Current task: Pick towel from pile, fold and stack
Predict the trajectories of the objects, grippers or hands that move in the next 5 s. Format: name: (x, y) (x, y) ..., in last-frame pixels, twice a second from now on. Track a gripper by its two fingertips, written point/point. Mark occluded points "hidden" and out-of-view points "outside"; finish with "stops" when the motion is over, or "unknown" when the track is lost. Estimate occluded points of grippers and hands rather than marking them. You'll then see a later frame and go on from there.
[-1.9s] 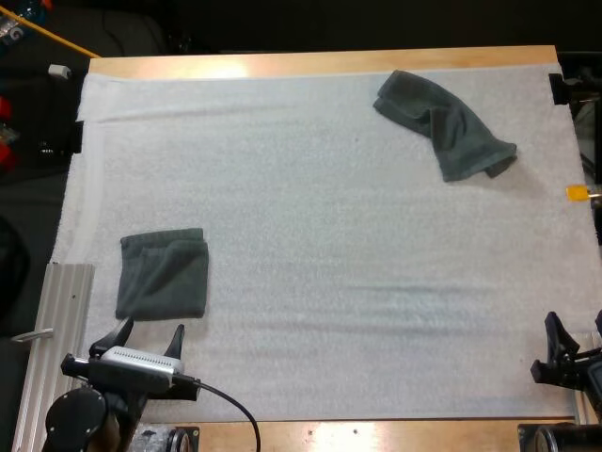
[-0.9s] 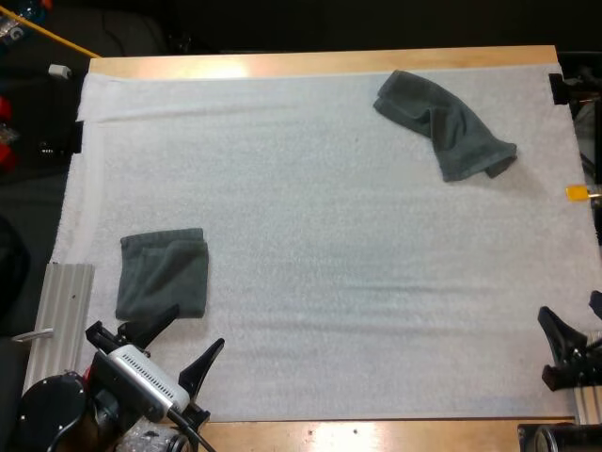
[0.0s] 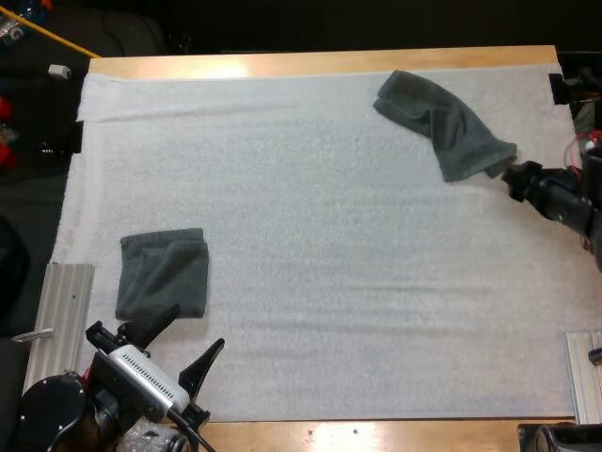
dark grey towel: (444, 125) (444, 125) (444, 125) (441, 122) (444, 133) (483, 199) (446, 256) (406, 306) (362, 267) (345, 230) (350, 234)
robot's right gripper: (511, 174)/(552, 177) (485, 162)/(517, 175) (470, 150)/(494, 167) (472, 145)/(482, 152) (463, 131)/(464, 131) (480, 125)/(480, 125) (444, 220)/(444, 220) (397, 241)/(397, 241) (321, 184)/(336, 179) (316, 173)/(347, 163) (404, 220)/(435, 197)

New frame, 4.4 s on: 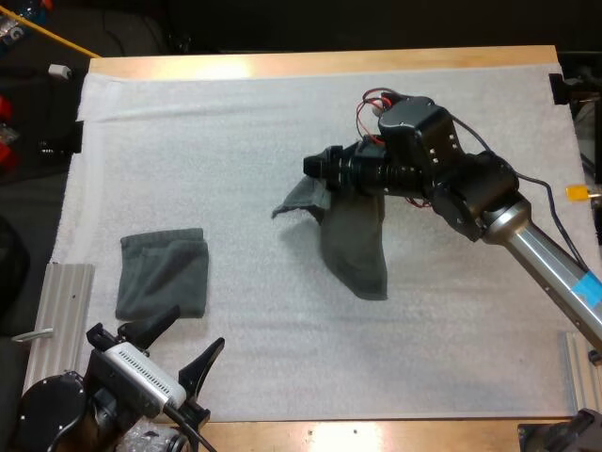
dark grey towel: (344, 230) (349, 233) (354, 236) (357, 238) (357, 238) (357, 238) (358, 237) (373, 228) (447, 186) (420, 228) (392, 238)
robot's left gripper: (178, 317)/(217, 343) (183, 319)/(221, 347) (184, 321)/(221, 349) (186, 330)/(222, 356) (187, 352)/(222, 376) (187, 357)/(222, 380) stops
robot's right gripper: (310, 164)/(340, 153) (379, 213)/(410, 193) (445, 245)/(474, 218) (420, 261)/(451, 240) (417, 264)/(449, 254) (411, 266)/(432, 263) (410, 260)/(417, 260) (409, 203)/(411, 203) (441, 125)/(443, 124) (401, 198)/(402, 197) (299, 245)/(307, 240)

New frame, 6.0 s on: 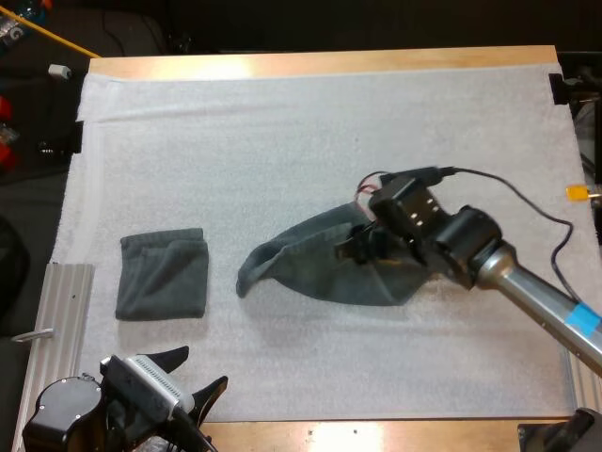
dark grey towel: (337, 258) (337, 258) (337, 258) (337, 258) (337, 262) (341, 281) (357, 300) stops
robot's left gripper: (187, 358)/(222, 381) (187, 358)/(222, 381) (187, 358)/(222, 381) (187, 358)/(222, 381) (187, 358)/(222, 381) (190, 351)/(225, 375) (239, 301)/(270, 321) (311, 238)/(340, 257) (340, 217)/(368, 232) (368, 226)/(395, 242) (366, 241)/(387, 253)
robot's right gripper: (356, 240)/(390, 221) (422, 248)/(455, 237) (419, 263)/(449, 254) (417, 268)/(441, 262) (428, 278)/(429, 278) (442, 323)/(443, 322) (471, 361)/(471, 361) (465, 353)/(465, 353) stops

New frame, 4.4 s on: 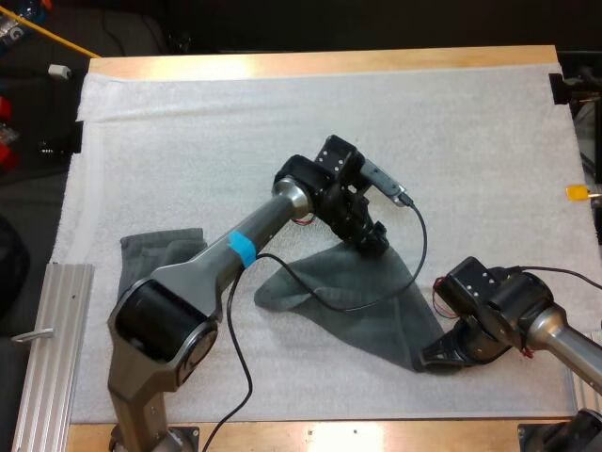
dark grey towel: (357, 300) (357, 300) (357, 301) (375, 264) (384, 227) (384, 257) (417, 321) (439, 340) (448, 341) stops
robot's left gripper: (371, 224)/(398, 240) (364, 238)/(390, 253) (372, 251)/(373, 251) (384, 216)/(384, 216) (355, 180)/(355, 180) (305, 220)/(305, 220) (298, 292)/(298, 292) (326, 281)/(326, 281) (345, 296)/(345, 296) (344, 285)/(360, 306) (368, 273)/(388, 293)
robot's right gripper: (463, 352)/(464, 351) (462, 351)/(463, 350) (459, 347)/(460, 347) (456, 332)/(456, 332) (463, 239)/(463, 238) (484, 234)/(485, 233) (476, 281)/(476, 281) (457, 279)/(458, 278) (502, 277)/(502, 276) (533, 290)/(533, 289) (556, 315)/(557, 314)

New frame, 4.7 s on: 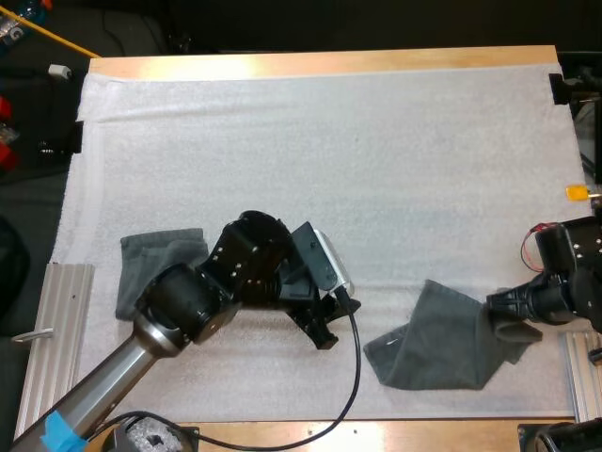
dark grey towel: (450, 340) (450, 340) (450, 340) (450, 340) (450, 340) (450, 340) (450, 340) (452, 311) (457, 263) (456, 284) (454, 299)
robot's left gripper: (347, 278)/(367, 303) (387, 269)/(408, 284) (415, 291)/(437, 301) (424, 290)/(449, 298) (424, 294)/(450, 301) (431, 296)/(457, 303) (439, 305)/(460, 311) (444, 300)/(444, 300) (407, 221)/(407, 221) (345, 218)/(345, 218) (345, 220)/(345, 220)
robot's right gripper: (535, 302)/(536, 301) (560, 312)/(561, 312) (558, 308)/(559, 308) (558, 307)/(558, 307) (557, 305)/(558, 305) (557, 305)/(558, 305) (557, 305)/(558, 304) (551, 300)/(552, 300) (546, 232)/(547, 232) (520, 234)/(521, 233) (516, 246)/(517, 245)

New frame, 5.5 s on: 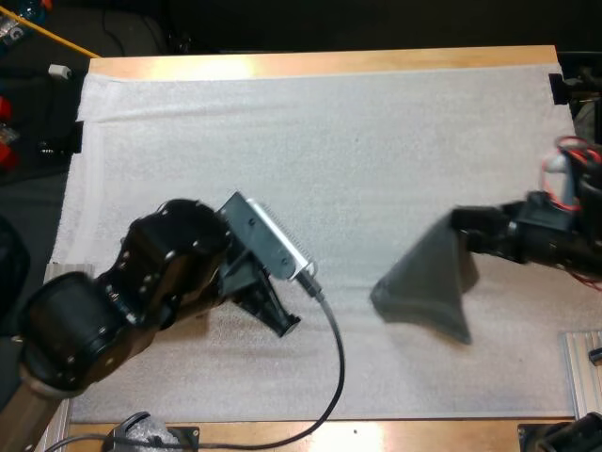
dark grey towel: (430, 280) (360, 262) (343, 278) (351, 281) (354, 281) (357, 281) (358, 279) (383, 277) (405, 312) (387, 314) (360, 304)
robot's left gripper: (293, 248)/(293, 248) (252, 266)/(252, 266) (248, 284)/(248, 284) (292, 294)/(292, 294) (312, 303)/(334, 325) (326, 314)/(346, 336) (336, 317)/(337, 319) (320, 289)/(322, 291) (316, 301)/(318, 304) (313, 302)/(315, 305) (312, 221)/(315, 222)
robot's right gripper: (450, 208)/(450, 208) (354, 184)/(355, 184) (405, 263)/(406, 262) (447, 273)/(447, 273) (461, 268)/(461, 268) (461, 269)/(461, 269) (461, 269)/(461, 269) (474, 256)/(474, 255) (493, 281)/(494, 280) (473, 295)/(474, 294) (427, 221)/(428, 221)

